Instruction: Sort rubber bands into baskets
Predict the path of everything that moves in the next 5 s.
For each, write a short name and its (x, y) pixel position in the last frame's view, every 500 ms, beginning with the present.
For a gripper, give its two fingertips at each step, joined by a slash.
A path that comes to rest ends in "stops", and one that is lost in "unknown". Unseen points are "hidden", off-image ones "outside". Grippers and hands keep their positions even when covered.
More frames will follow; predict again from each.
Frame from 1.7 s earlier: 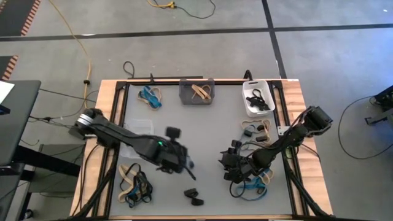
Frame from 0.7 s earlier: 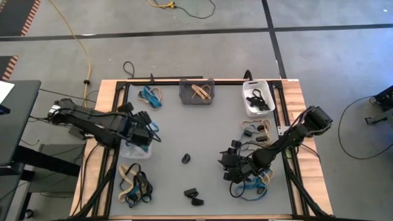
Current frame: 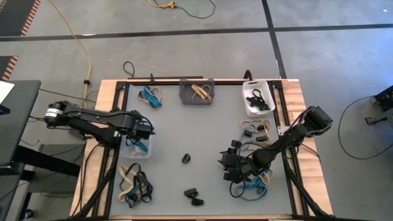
blue rubber band: (138, 142) (141, 143) (145, 143) (148, 143) (156, 146) hidden hidden hidden (154, 132) stops
clear plastic basket: (137, 139) (141, 139) (146, 140) (150, 140) (148, 138) (143, 134) (137, 131) (143, 131) stops
black rubber band: (186, 158) (186, 158) (186, 158) (186, 158) (186, 158) (186, 158) (186, 158) (186, 158) (185, 159) (184, 156) (192, 140)
robot's left gripper: (126, 125)/(126, 125) (136, 131)/(136, 131) (145, 131)/(150, 136) (160, 126)/(164, 132) (169, 141)/(171, 149) (163, 142)/(165, 150) (165, 139)/(167, 146) (174, 143)/(175, 152) (177, 159)/(176, 168) (173, 156)/(173, 165) (177, 154)/(177, 162)
robot's right gripper: (218, 160)/(220, 153) (218, 160)/(220, 153) (218, 160)/(220, 153) (218, 160)/(220, 153) (210, 166)/(211, 158) (209, 165)/(210, 158) (209, 165)/(210, 158) (200, 166)/(201, 158) (188, 159)/(188, 152) (185, 156)/(185, 156) (194, 141)/(194, 141)

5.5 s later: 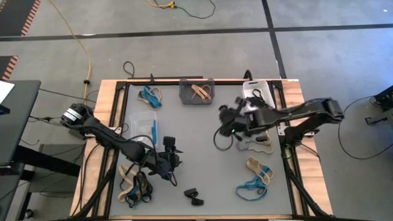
black rubber band: (223, 109) hidden hidden hidden hidden hidden (251, 100) stops
black rubber band: (190, 192) (190, 192) (190, 192) (190, 192) (190, 192) (191, 191) (191, 190) (193, 186) (199, 179) (201, 173) (203, 166)
robot's left gripper: (183, 152)/(182, 160) (184, 153)/(183, 161) (184, 154)/(183, 162) (184, 161)/(182, 169) (186, 175)/(183, 183) (189, 187)/(186, 195) (190, 185)/(188, 192) (190, 185)/(190, 185) (197, 178)/(197, 178) (198, 176)/(198, 176) (199, 169)/(199, 171)
robot's right gripper: (223, 111)/(223, 111) (250, 95)/(250, 95) (259, 97)/(260, 96) (257, 100)/(260, 98) (248, 100)/(255, 95) (239, 109)/(245, 102) (230, 132)/(232, 123) (220, 161)/(219, 151) (205, 183)/(203, 173) (200, 177)/(199, 171) (200, 167)/(200, 167)

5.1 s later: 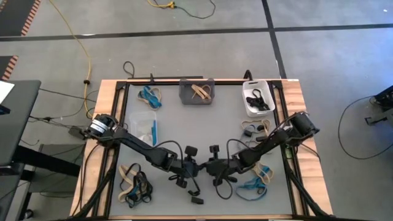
black rubber band: (203, 165) (210, 139) (226, 108) (241, 95) (248, 99) (248, 99) (248, 99) (250, 98) hidden hidden hidden
robot's left gripper: (198, 166)/(198, 168) (189, 147)/(188, 154) (171, 132)/(170, 139) (163, 129)/(163, 137) stops
robot's right gripper: (202, 164)/(202, 164) (210, 136)/(210, 136) (228, 105)/(228, 105) (245, 89)/(246, 89) (257, 90)/(257, 89) (256, 92)/(257, 92) (256, 92)/(256, 92) (257, 92)/(257, 91) (260, 90)/(261, 90) (260, 95)/(261, 94) (258, 95)/(259, 95)

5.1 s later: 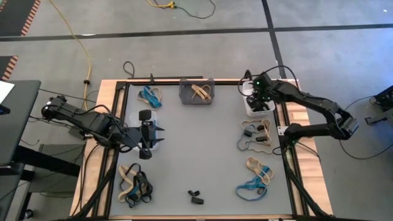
robot's right gripper: (257, 96)/(258, 95) (256, 98)/(261, 95) (251, 100)/(256, 96) (245, 106)/(250, 101) (245, 106)/(250, 102) (244, 108)/(248, 103) (242, 112)/(246, 107) (239, 122)/(242, 116) (237, 126)/(241, 119) (234, 131)/(237, 124) (226, 154)/(227, 146)

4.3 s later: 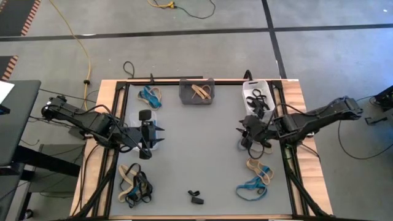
black rubber band: (197, 200) (197, 200) (197, 200) (197, 200) (196, 201) (193, 203) (199, 192) (218, 151) (244, 109) hidden hidden
robot's right gripper: (236, 129)/(239, 122) (231, 141)/(233, 134) (217, 176)/(216, 168) (210, 202)/(206, 194) (202, 203)/(200, 195) (198, 203)/(197, 199) (202, 197)/(202, 197) (224, 150)/(224, 150) (254, 106)/(254, 106) (256, 99)/(257, 99) (254, 97)/(255, 96)

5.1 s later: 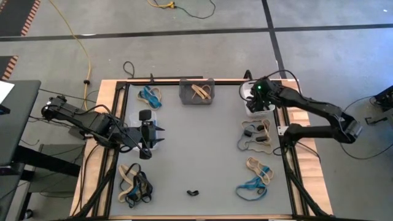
black rubber band: (193, 193) (193, 193) (193, 193) (193, 193) (193, 193) (193, 193) (193, 193) (193, 191) (193, 189) (194, 175) (202, 141)
robot's right gripper: (255, 97)/(256, 96) (255, 98)/(259, 95) (244, 108)/(248, 102) (228, 146)/(227, 137) (219, 175)/(216, 166) (211, 196)/(207, 187) (199, 197)/(196, 188) (196, 196)/(194, 189) (195, 191)/(195, 191) (197, 176)/(197, 176) (205, 143)/(205, 142)

